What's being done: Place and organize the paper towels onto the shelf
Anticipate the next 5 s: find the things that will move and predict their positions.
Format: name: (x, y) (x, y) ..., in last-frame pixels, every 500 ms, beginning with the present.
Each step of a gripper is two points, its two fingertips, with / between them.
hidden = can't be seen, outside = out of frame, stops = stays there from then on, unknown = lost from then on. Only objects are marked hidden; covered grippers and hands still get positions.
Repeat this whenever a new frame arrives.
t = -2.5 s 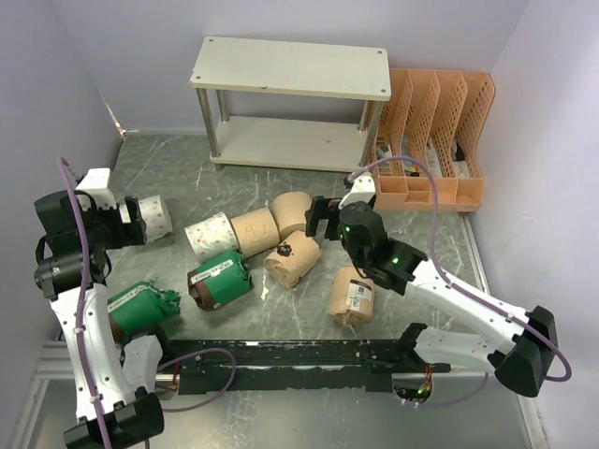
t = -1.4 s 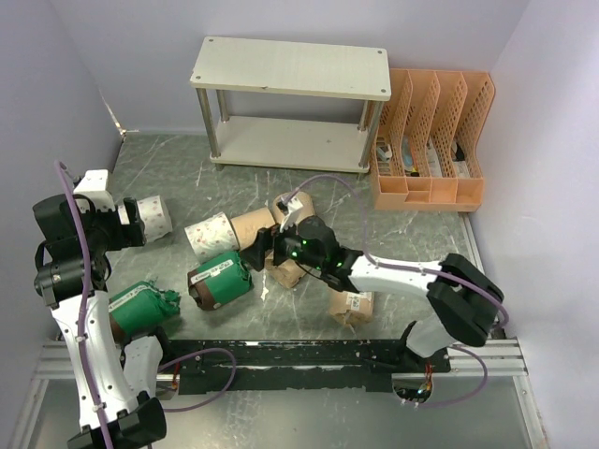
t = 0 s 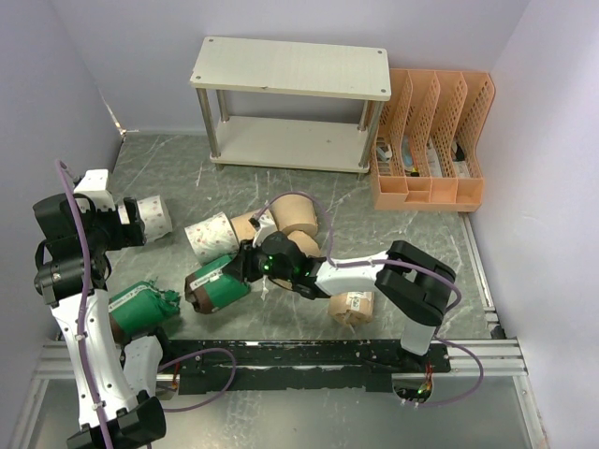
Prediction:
green wrapped paper towel roll: (217, 283) (224, 271) (259, 209) (319, 154) (340, 137) stops
robot's left gripper: (105, 225)/(143, 223) (105, 225)/(143, 223) (105, 225)/(143, 223) (103, 225)/(142, 223) (102, 225)/(141, 224) (100, 226)/(140, 224) (100, 226)/(140, 224) (100, 226)/(140, 224) (55, 181)/(105, 182) (63, 203)/(112, 206) (68, 213)/(116, 215)
robot's right gripper: (224, 270)/(228, 268) (221, 251)/(222, 251) (266, 186)/(267, 185) (309, 137)/(310, 136) (334, 126)/(335, 126) (331, 132)/(339, 123) (312, 151)/(335, 133) (255, 193)/(286, 171) (187, 299)/(208, 272) (144, 300)/(163, 279) (144, 303)/(152, 295)

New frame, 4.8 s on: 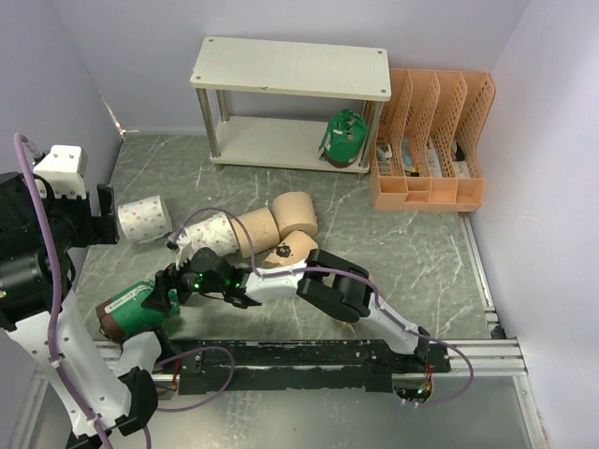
green wrapped paper towel roll: (138, 311) (141, 309) (228, 223) (303, 154) (307, 142) (305, 137) (295, 130) stops
robot's left gripper: (68, 211)/(116, 213) (72, 218)/(119, 219) (80, 215)/(125, 217) (96, 221)/(136, 222) (96, 226)/(135, 224) (95, 226)/(133, 223) (95, 225)/(133, 222) (97, 226)/(134, 222) (95, 228)/(132, 224) (94, 235)/(131, 232) (110, 204)/(142, 196)
robot's right gripper: (142, 305)/(160, 288) (157, 297)/(158, 296) (219, 207)/(220, 207) (299, 134)/(300, 134) (302, 129)/(303, 129) (298, 121)/(303, 119) (284, 129)/(307, 120) (249, 162)/(284, 147) (300, 219)/(335, 212) (301, 233)/(333, 228) (303, 237)/(333, 231)

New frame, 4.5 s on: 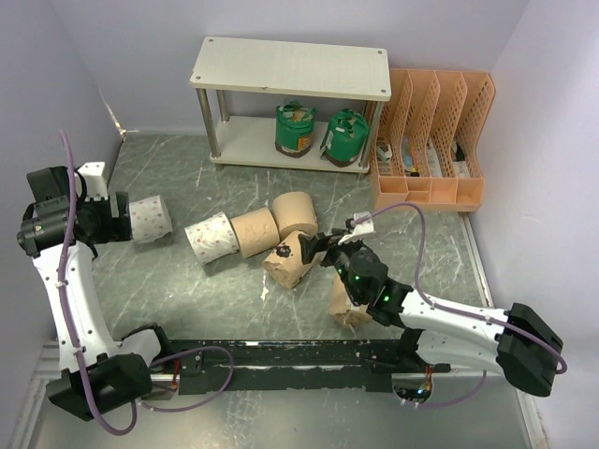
white dotted paper towel roll: (145, 219) (145, 219) (145, 219) (145, 219) (145, 219) (146, 218) (154, 211) (183, 188) (229, 160) (254, 136) (256, 127)
robot's left gripper: (94, 233)/(131, 230) (110, 204)/(142, 196) (114, 220)/(145, 210) (116, 231)/(142, 220) (120, 227)/(143, 217) (132, 217)/(133, 217) (136, 213)/(137, 213) (163, 183)/(165, 184) (237, 158)/(238, 160) (264, 146)/(264, 147) (259, 132)/(259, 133)
robot's right gripper: (300, 234)/(332, 228) (303, 237)/(333, 231) (300, 233)/(331, 228) (298, 236)/(328, 230) (294, 234)/(324, 228) (291, 234)/(321, 229) (291, 233)/(322, 229) (309, 225)/(339, 224) (363, 215)/(391, 222) (375, 220)/(404, 229) (368, 219)/(400, 226)

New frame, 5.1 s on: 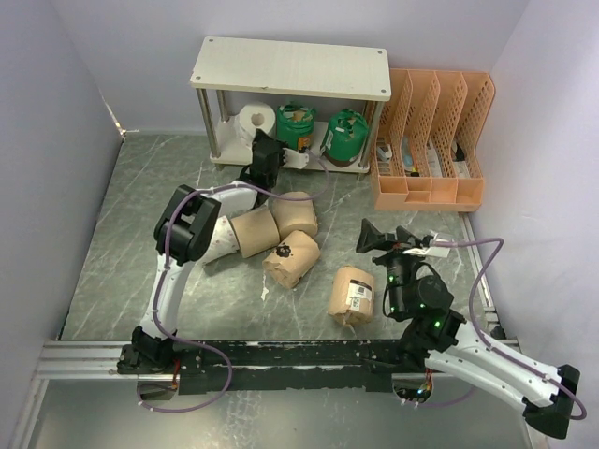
green wrapped paper towel roll: (295, 130) (315, 129) (314, 131) (314, 131) (316, 130) stops
white dotted paper towel roll: (256, 126) (276, 127) (268, 118) (269, 124) (275, 132) (279, 130) (280, 139) (278, 136) (277, 140) (291, 150) (285, 201)
robot's left gripper: (266, 134)/(266, 135) (284, 134)/(284, 135) (275, 129)/(275, 131) (279, 135)/(280, 136) (284, 141)/(284, 142) (292, 132)/(293, 134) (288, 145)/(289, 146) (288, 143)/(289, 144) (283, 145)/(284, 146) (286, 144)/(287, 146) (273, 188)/(273, 189)
robot's right gripper: (365, 218)/(398, 225) (372, 218)/(403, 226) (361, 221)/(394, 226) (369, 221)/(399, 227) (371, 222)/(402, 229) (365, 223)/(397, 229) (351, 223)/(386, 226) (335, 213)/(370, 214) (333, 203)/(368, 205) (338, 206)/(372, 208) (313, 213)/(347, 208)

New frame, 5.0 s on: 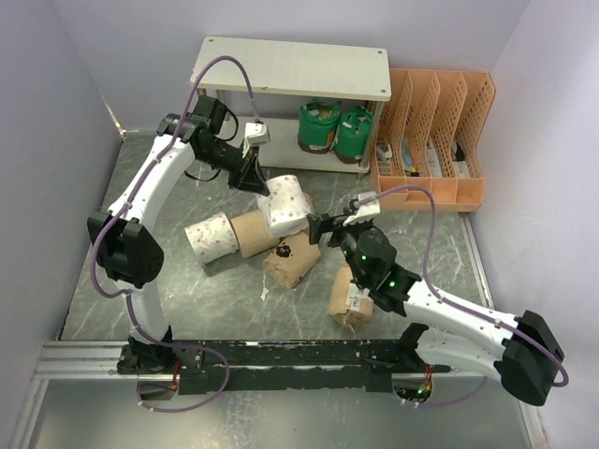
white dotted paper towel roll: (285, 205) (277, 228) (269, 233) (269, 226) (268, 212) (260, 208) (268, 226) (237, 285) (224, 335) (228, 318) (230, 310)
robot's left gripper: (271, 191)/(271, 192) (266, 210)/(265, 212) (263, 214)/(262, 215) (265, 208)/(265, 209) (267, 193)/(268, 195) (267, 193)/(267, 193) (239, 158)/(239, 158) (145, 193)/(181, 199) (145, 216)/(150, 216) (150, 222)/(182, 226) (159, 225)/(189, 230)
robot's right gripper: (309, 213)/(343, 207) (278, 190)/(311, 180) (278, 198)/(309, 191) (266, 209)/(297, 203) (281, 160)/(310, 152) (263, 178)/(295, 171) (275, 212)/(308, 204) (270, 216)/(303, 204) (240, 254)/(269, 230) (248, 258)/(276, 235) (249, 255)/(278, 233)

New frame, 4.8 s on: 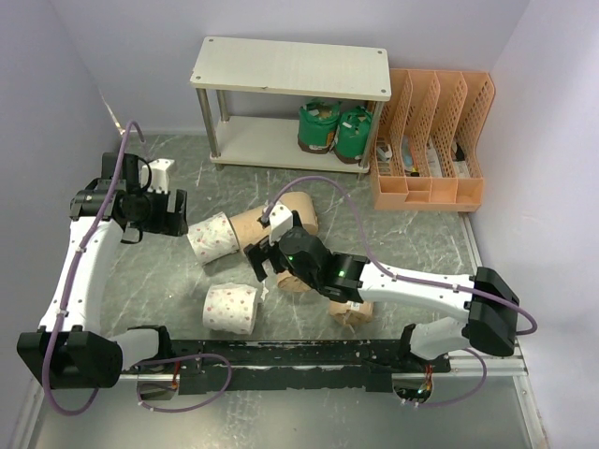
white dotted paper towel roll: (230, 309) (230, 311) (229, 312) (229, 312) (227, 312) (226, 312) (226, 312) (224, 314) (223, 312) (214, 313) (231, 271)
robot's left gripper: (158, 224)/(188, 230) (158, 221)/(188, 227) (156, 219)/(187, 226) (152, 223)/(184, 228) (134, 226)/(169, 225) stops
robot's right gripper: (248, 256)/(278, 234) (251, 257)/(280, 235) (250, 269)/(277, 244) (250, 297)/(271, 268) (252, 330)/(269, 309) (228, 311)/(252, 298) (233, 307)/(261, 295) (232, 305)/(248, 298) (222, 306)/(244, 296) (225, 311)/(239, 304) (227, 270)/(228, 269)

